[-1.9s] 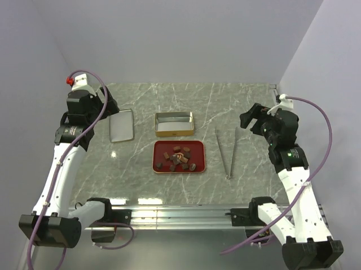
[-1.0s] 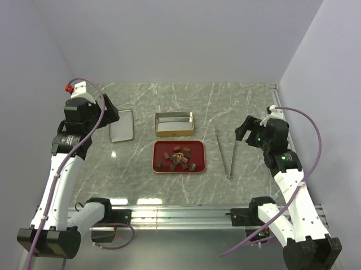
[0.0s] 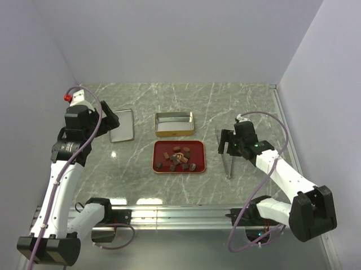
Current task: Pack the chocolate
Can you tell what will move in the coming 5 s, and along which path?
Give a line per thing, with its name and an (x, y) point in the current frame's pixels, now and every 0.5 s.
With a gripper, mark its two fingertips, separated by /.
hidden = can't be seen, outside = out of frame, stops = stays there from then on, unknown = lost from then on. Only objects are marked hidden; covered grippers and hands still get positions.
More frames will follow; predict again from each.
metal tongs: (227, 153) (227, 153) (227, 153) (227, 153) (227, 152) (226, 144) (226, 138) (217, 140) (207, 144) (196, 150) (193, 152)
robot's right gripper: (219, 149)/(235, 151) (220, 152)/(237, 155) (220, 158)/(236, 161) (220, 159)/(235, 161) (223, 159)/(231, 159) (224, 147)/(231, 148) (225, 142)/(232, 143) (216, 143)/(223, 142) (201, 154)/(207, 152) (195, 155)/(203, 152) (192, 157)/(200, 154)

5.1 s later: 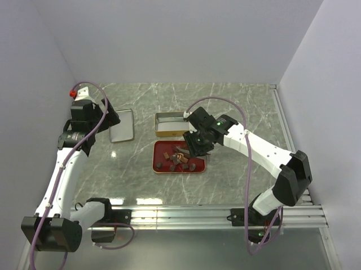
metal tongs: (192, 153) (190, 152) (190, 152) (187, 146) (184, 139) (180, 127) (182, 123) (182, 123) (185, 134) (182, 159) (183, 160)
reddish-brown chocolate: (177, 149) (177, 149) (178, 149) (174, 142) (170, 135) (165, 123) (169, 120) (159, 126) stops
robot's left gripper: (98, 123)/(117, 115) (98, 123)/(117, 115) (97, 123)/(116, 115) (97, 123)/(116, 115) (97, 123)/(116, 115) (97, 123)/(116, 116) (96, 124)/(115, 116) (95, 125)/(114, 117) (94, 127)/(114, 118) (95, 129)/(114, 121) (96, 131)/(115, 123)
robot's right gripper: (191, 157)/(199, 154) (189, 157)/(197, 153) (190, 157)/(197, 153) (190, 156)/(195, 153) (188, 148)/(193, 145) (181, 132)/(186, 130) (183, 129)/(189, 126) (183, 128)/(190, 126) (187, 139)/(194, 136) (183, 164)/(189, 160) (183, 163)/(189, 159)

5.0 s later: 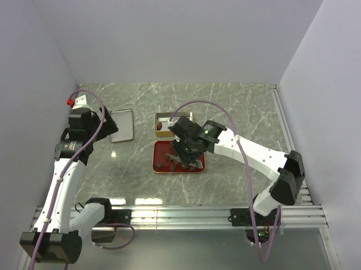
metal tongs: (183, 160) (181, 160) (181, 161) (180, 157) (182, 136) (184, 118) (184, 123) (188, 128) (201, 147) (198, 149) (197, 153)
rectangular brown chocolate: (166, 156) (166, 156) (166, 156) (168, 154) (171, 132) (174, 115) (172, 128) stops
robot's right gripper: (183, 164)/(189, 160) (181, 163)/(187, 159) (181, 165)/(186, 161) (178, 160)/(182, 158) (172, 140)/(176, 138) (186, 123)/(190, 121) (184, 126)/(192, 123) (191, 135)/(197, 131) (202, 151)/(209, 148) (198, 154)/(206, 150) (197, 158)/(205, 154)

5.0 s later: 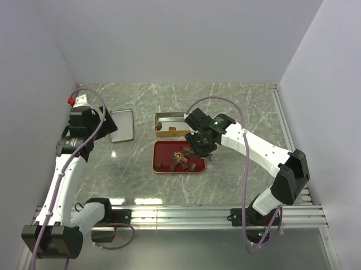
metal tongs: (197, 153) (198, 154) (195, 147) (189, 132) (184, 123) (190, 132) (196, 141) (200, 151) (196, 156) stops
oval brown chocolate: (187, 149) (187, 149) (184, 141) (177, 125) (174, 120) hidden hidden hidden hidden hidden hidden
robot's right gripper: (197, 158)/(205, 154) (198, 157)/(203, 155) (196, 151)/(200, 149) (190, 136)/(194, 134) (185, 127)/(190, 124) (184, 127)/(191, 123) (190, 137)/(197, 134) (199, 157)/(206, 154) (196, 161)/(204, 157) stops

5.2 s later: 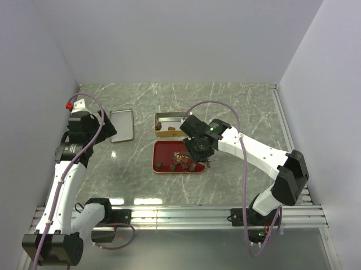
metal tongs: (194, 159) (196, 160) (197, 156) (198, 151) (198, 155) (199, 161) (200, 157) (199, 145) (195, 122) (193, 120) (192, 129)
round dark chocolate: (186, 155) (187, 155) (187, 156) (188, 157) (188, 157) (188, 157) (189, 153) (189, 140) (185, 118) (181, 121) (177, 128)
robot's right gripper: (195, 162)/(203, 158) (197, 163)/(204, 160) (199, 164)/(205, 161) (197, 155)/(203, 152) (198, 159)/(205, 156) (199, 164)/(207, 160) (202, 164)/(206, 162) (200, 146)/(205, 144) (194, 123)/(198, 121) (192, 124)/(200, 121) (193, 128)/(200, 125)

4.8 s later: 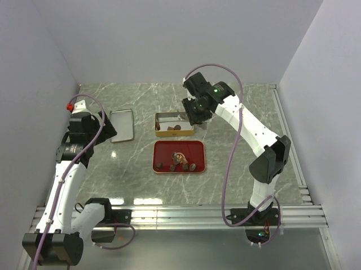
metal tongs: (192, 120) (191, 140) (187, 151) (186, 154) (185, 156) (186, 159) (183, 151) (190, 125) (191, 120) (192, 121) (197, 141)
dark chocolate piece: (174, 156) (174, 156) (174, 156) (174, 156) (174, 156) (174, 156) (171, 151) (178, 122) (182, 124) (186, 128) (187, 129)
robot's right gripper: (192, 124)/(199, 122) (192, 145)/(199, 142) (186, 154)/(194, 151) (186, 159)/(193, 155) (184, 161)/(191, 157) (184, 161)/(189, 159) (182, 153)/(186, 151) (188, 128)/(192, 127) (192, 124)/(197, 123) (192, 125)/(199, 123) (201, 142)/(209, 139)

